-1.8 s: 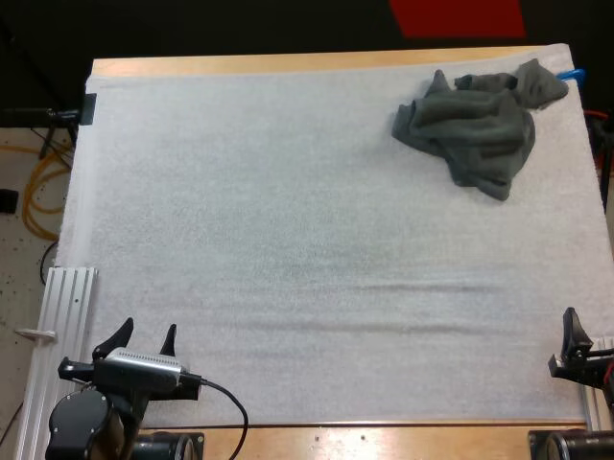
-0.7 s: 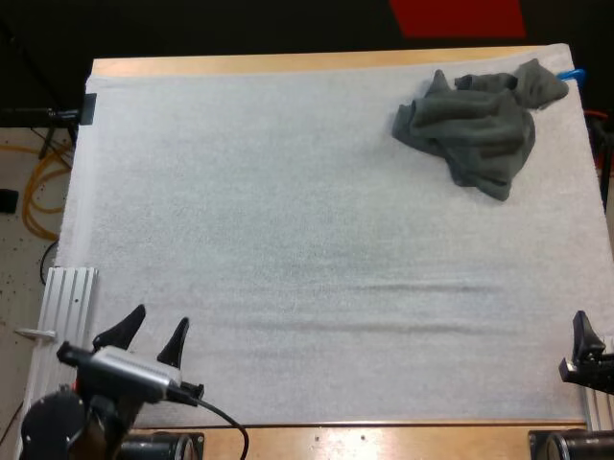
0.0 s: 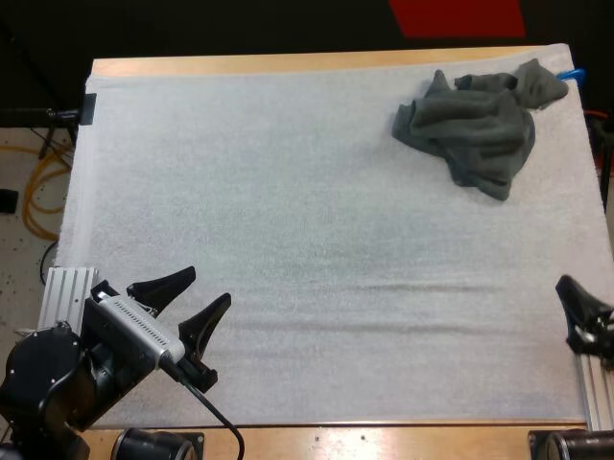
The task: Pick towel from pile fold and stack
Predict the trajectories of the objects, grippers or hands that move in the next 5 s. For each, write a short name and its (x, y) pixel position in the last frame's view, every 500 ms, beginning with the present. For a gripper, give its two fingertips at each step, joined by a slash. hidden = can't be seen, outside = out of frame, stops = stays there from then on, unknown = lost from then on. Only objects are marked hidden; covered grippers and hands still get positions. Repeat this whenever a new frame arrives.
dark gray towel: (476, 123) (476, 123) (476, 123) (475, 120) (501, 89) (491, 129) (439, 272) (376, 289) (355, 274) (358, 264) (358, 260)
robot's left gripper: (193, 278)/(225, 301) (194, 280)/(225, 303) (198, 283)/(229, 307) (198, 283)/(229, 307) (193, 279)/(225, 301) (193, 287)/(232, 314) (197, 309)/(236, 334) (199, 309)/(237, 335) (199, 309)/(237, 335) (199, 309)/(237, 335) (199, 321)/(237, 345)
robot's right gripper: (560, 284)/outside (523, 166)/(579, 165) (495, 123)/(533, 143) (497, 123)/(505, 134) (531, 49)/(532, 49) (531, 77)/(532, 76) (455, 251)/(456, 250) (352, 258)/(353, 257) (335, 231)/(371, 212) (379, 205)/(419, 179) (413, 298)/(449, 274)

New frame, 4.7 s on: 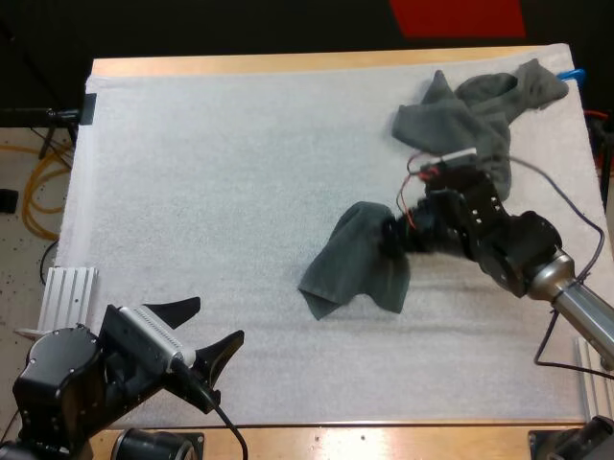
dark gray towel: (358, 261) (357, 260) (357, 260) (366, 265) (389, 278) (393, 281) stops
robot's left gripper: (199, 309)/(237, 336) (199, 322)/(237, 346) (199, 322)/(237, 346) (199, 321)/(237, 347) (228, 316)/(262, 347) (296, 298)/(327, 333) (288, 292)/(324, 322) (273, 289)/(311, 319) (321, 289)/(354, 320) (334, 298)/(365, 324) (350, 312)/(366, 325)
robot's right gripper: (381, 233)/(418, 208) (406, 315)/(440, 294) (387, 308)/(405, 300) (407, 297)/(407, 297) (486, 334)/(486, 334) (481, 341)/(482, 340) (441, 338)/(472, 326) (459, 335)/(463, 334) (481, 339)/(481, 339) (489, 342)/(490, 342) (490, 343)/(490, 343)

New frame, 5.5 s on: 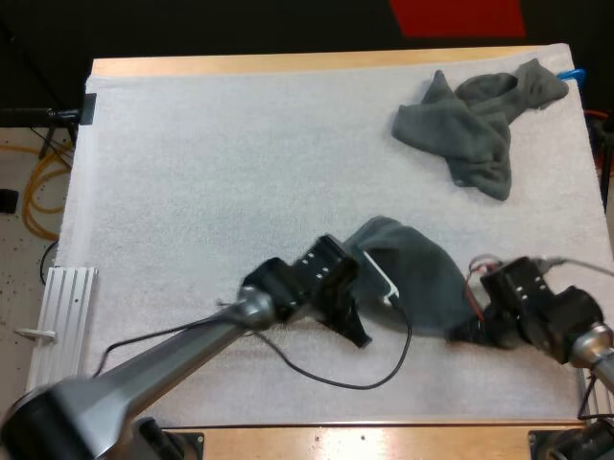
dark gray towel: (398, 278) (398, 240) (383, 303) (371, 313) (357, 285) (355, 279) (352, 273) stops
robot's left gripper: (362, 306)/(363, 307) (327, 256)/(327, 256) (299, 316)/(300, 316) (287, 290)/(287, 290) (291, 219)/(292, 219) (289, 215)/(292, 216) (279, 173)/(303, 180) (238, 193)/(273, 205) (208, 292)/(250, 299) (224, 351)/(260, 352) (234, 338)/(269, 339)
robot's right gripper: (485, 325)/(486, 324) (485, 229)/(485, 229) (483, 302)/(483, 301) (459, 278)/(459, 278) (420, 227)/(421, 227) (421, 214)/(436, 211) (432, 158)/(464, 154) (460, 182)/(497, 169) (484, 279)/(521, 266) (470, 344)/(502, 337) (440, 334)/(467, 334)

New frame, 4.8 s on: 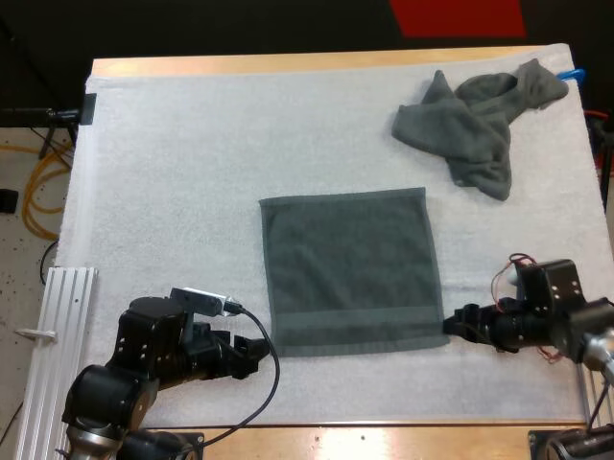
dark gray towel: (352, 273) (352, 273) (352, 273) (352, 273) (352, 273) (352, 273) (354, 280) (354, 279) (350, 254) (349, 249) (349, 247)
robot's left gripper: (234, 338)/(268, 340) (234, 338)/(269, 339) (234, 338)/(269, 339) (245, 334)/(278, 333) (269, 337)/(299, 331) (281, 344)/(307, 335) (289, 344)/(291, 344) (286, 344)/(287, 344) (283, 277)/(284, 277) (281, 249)/(282, 249) (273, 246)/(283, 238)
robot's right gripper: (450, 330)/(479, 328) (428, 332)/(451, 334) (434, 332)/(444, 333) (441, 332)/(442, 332) (441, 332)/(442, 332) (441, 332)/(442, 332) (442, 334)/(442, 334) (453, 325)/(454, 325) (437, 259)/(437, 259) (433, 242)/(434, 242) (425, 227)/(437, 233)

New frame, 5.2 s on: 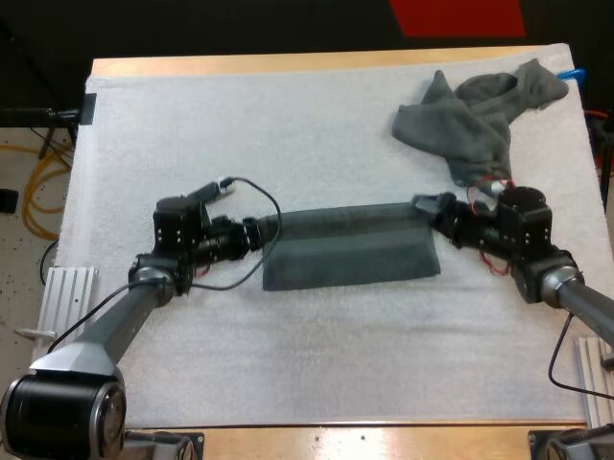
dark gray towel: (349, 246) (349, 246) (349, 246) (349, 246) (349, 246) (354, 246) (378, 243) (397, 241) (375, 244) stops
robot's left gripper: (272, 227)/(285, 218) (255, 194)/(281, 192) (217, 233)/(252, 236) (209, 242)/(246, 244) (211, 243)/(247, 245) (211, 243)/(247, 245) (212, 245)/(247, 247) (212, 253)/(248, 253) (214, 253)/(250, 255) (214, 253)/(250, 255) (236, 247)/(270, 249)
robot's right gripper: (418, 203)/(440, 211) (424, 177)/(453, 172) (457, 218)/(495, 211) (442, 225)/(476, 218) (417, 237)/(445, 233) (421, 236)/(429, 236) (465, 229)/(466, 229) (463, 225)/(464, 225) (370, 226)/(370, 226) (341, 227)/(361, 225) (352, 220)/(381, 203)

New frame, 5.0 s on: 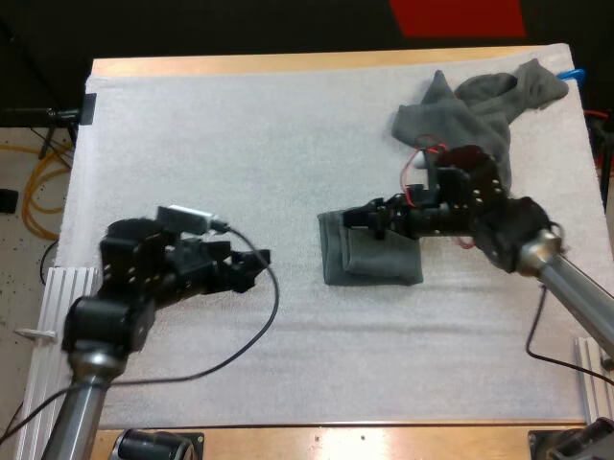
dark gray towel: (370, 244) (370, 244) (370, 244) (374, 243) (374, 247) (228, 249) (149, 263) stops
robot's left gripper: (236, 247)/(270, 249) (302, 240)/(333, 230) (319, 244)/(348, 230) (360, 249)/(392, 237) (369, 250)/(371, 249) (223, 240)/(226, 240) (130, 255)/(141, 253) (60, 218)/(103, 212) (59, 182)/(110, 173) (103, 224)/(155, 224) (81, 258)/(138, 257)
robot's right gripper: (352, 220)/(381, 203) (417, 238)/(458, 210) (439, 248)/(483, 219) (440, 255)/(483, 226) (440, 255)/(483, 226) (440, 255)/(483, 226) (440, 255)/(483, 226) (440, 255)/(483, 226) (436, 258)/(478, 229) (506, 222)/(557, 206) (576, 247)/outside

